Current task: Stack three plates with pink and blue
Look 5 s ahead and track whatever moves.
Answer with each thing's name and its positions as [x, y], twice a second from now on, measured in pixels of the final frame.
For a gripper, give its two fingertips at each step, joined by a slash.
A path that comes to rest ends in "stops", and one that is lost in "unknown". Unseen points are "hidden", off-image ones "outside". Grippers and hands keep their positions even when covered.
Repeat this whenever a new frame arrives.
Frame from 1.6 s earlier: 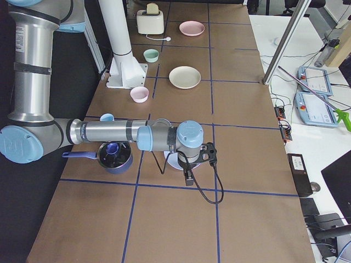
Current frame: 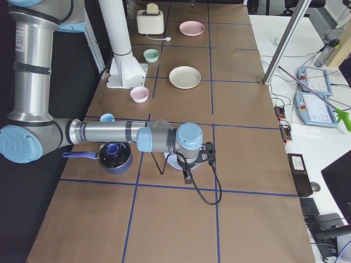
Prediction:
pink plate: [192, 28] [192, 28] [192, 28] [192, 29] [192, 37] [191, 50] [190, 63] [188, 71] [186, 74] [185, 77] [185, 77]
left gripper: [188, 184]/[188, 180] [189, 182]/[189, 179] [189, 180]/[189, 177] [190, 179]/[190, 176] [190, 177]/[190, 174] [191, 175]/[191, 172] [193, 173]/[193, 169] [192, 172]/[192, 168] [190, 172]/[190, 168] [188, 173]/[188, 169] [185, 178]/[185, 174]
right gripper: [192, 8]/[192, 6] [193, 14]/[193, 13] [193, 21]/[193, 19] [193, 23]/[193, 22] [192, 31]/[192, 29] [191, 43]/[191, 41] [190, 55]/[190, 53] [190, 60]/[190, 58] [190, 58]/[190, 55] [191, 56]/[191, 53] [192, 55]/[192, 53]

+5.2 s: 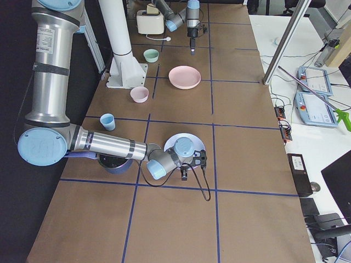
light blue plate: [185, 150] [186, 140] [188, 129] [189, 103] [190, 77] [188, 73] [185, 76] stops
left gripper: [184, 180]/[184, 177] [187, 167]/[187, 164] [190, 153]/[190, 150] [188, 123]/[188, 120] [186, 92]/[186, 90] [185, 88]/[186, 85] [185, 93]/[185, 89] [193, 119]/[194, 116] [197, 143]/[199, 140] [202, 168]/[204, 164] [206, 190]/[208, 186]
right gripper: [192, 55]/[192, 52] [192, 54]/[192, 52] [193, 54]/[193, 51] [194, 51]/[194, 49] [195, 49]/[195, 47] [196, 48]/[196, 45] [197, 47]/[197, 44] [202, 41]/[202, 38] outside outside outside

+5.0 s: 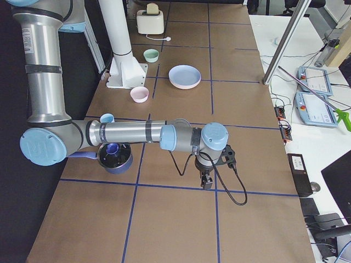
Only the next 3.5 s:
left gripper: [206, 190]/[208, 186] [204, 192]/[206, 188] [202, 194]/[204, 191] [202, 195]/[204, 191] [201, 196]/[203, 193] [200, 199]/[201, 196] stops

